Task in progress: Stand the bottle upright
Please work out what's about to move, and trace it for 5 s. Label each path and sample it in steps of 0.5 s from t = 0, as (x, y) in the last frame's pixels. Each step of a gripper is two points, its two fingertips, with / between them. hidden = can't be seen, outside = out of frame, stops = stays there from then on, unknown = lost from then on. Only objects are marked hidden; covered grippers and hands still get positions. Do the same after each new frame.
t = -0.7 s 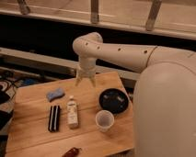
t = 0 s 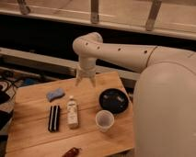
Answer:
robot's right gripper: (77, 85)/(95, 86) (77, 85)/(95, 86) (77, 85)/(95, 86) (75, 86)/(93, 86) (74, 87)/(92, 87) (73, 89)/(91, 89) (72, 91)/(90, 91) (71, 94)/(89, 93) (71, 96)/(89, 95) (70, 97)/(88, 96) (69, 99)/(87, 97)

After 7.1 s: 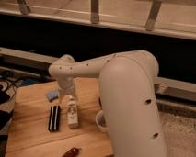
robot's right gripper: (61, 102)/(78, 99) (61, 104)/(78, 101) (61, 105)/(78, 102) (63, 100)/(80, 97) (63, 98)/(79, 96) (59, 97)/(75, 95) (60, 99)/(76, 97) (60, 100)/(76, 99) (60, 102)/(76, 100) (62, 100)/(78, 99) (64, 101)/(80, 99)

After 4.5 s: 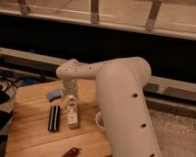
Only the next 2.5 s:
robot's right gripper: (62, 100)/(78, 99) (64, 101)/(80, 99) (64, 100)/(79, 99) (65, 101)/(79, 101) (71, 101)/(74, 101) (72, 99)/(74, 99)

